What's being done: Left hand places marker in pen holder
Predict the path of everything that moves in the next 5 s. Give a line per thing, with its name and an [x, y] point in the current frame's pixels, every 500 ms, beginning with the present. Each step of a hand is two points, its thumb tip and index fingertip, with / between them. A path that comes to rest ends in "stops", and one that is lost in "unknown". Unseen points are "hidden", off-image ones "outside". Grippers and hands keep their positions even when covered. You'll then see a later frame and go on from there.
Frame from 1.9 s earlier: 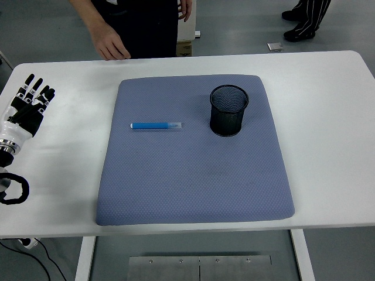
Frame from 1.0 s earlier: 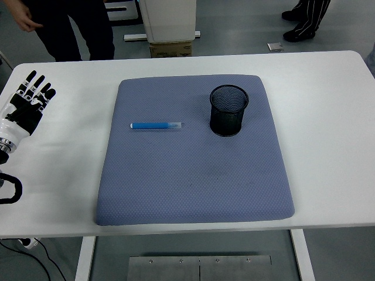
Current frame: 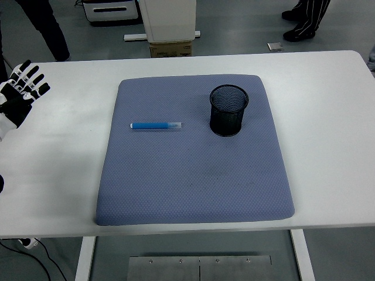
black and white robot hand: [49, 86]/[43, 75] [72, 95]/[66, 80] [135, 113]/[132, 85] [140, 140]/[165, 98] [139, 143]/[171, 107] [152, 146]/[186, 112] [151, 147]/[187, 116] [151, 149]/[187, 118] [149, 150]/[186, 120] [145, 149]/[183, 120] [144, 146]/[178, 120]

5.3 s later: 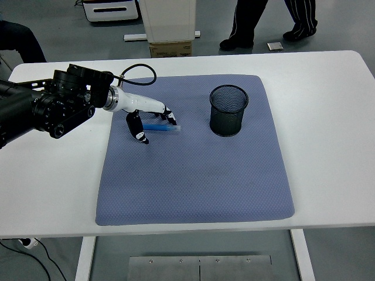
blue marker: [155, 127] [155, 128] [155, 130] [156, 131] [156, 132] [156, 132] [156, 132] [157, 130] [159, 126] [163, 118] [170, 102]
black and white robot hand: [148, 143]/[176, 125] [152, 139]/[174, 127] [155, 136]/[168, 132] [155, 137]/[164, 134] [154, 139]/[165, 136] [155, 138]/[166, 136] [155, 138]/[166, 136] [156, 135]/[166, 134] [157, 132]/[167, 130] [162, 124]/[173, 122] [169, 109]/[180, 107]

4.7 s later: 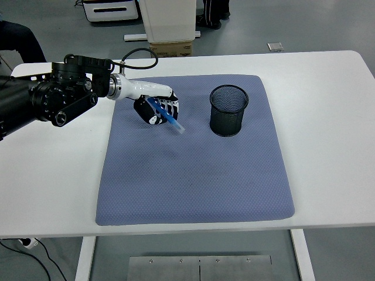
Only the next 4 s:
blue marker: [166, 115] [173, 95] [193, 84] [208, 76] [232, 77] [240, 81] [230, 115] stops
black and white robot hand: [165, 121]/[175, 119] [172, 102]/[183, 100] [191, 90]/[203, 86] [206, 82]/[219, 76] [229, 84]/[243, 76] [237, 88]/[250, 77] [232, 80]/[242, 76] [204, 67]/[198, 44] [124, 57]/[111, 44]

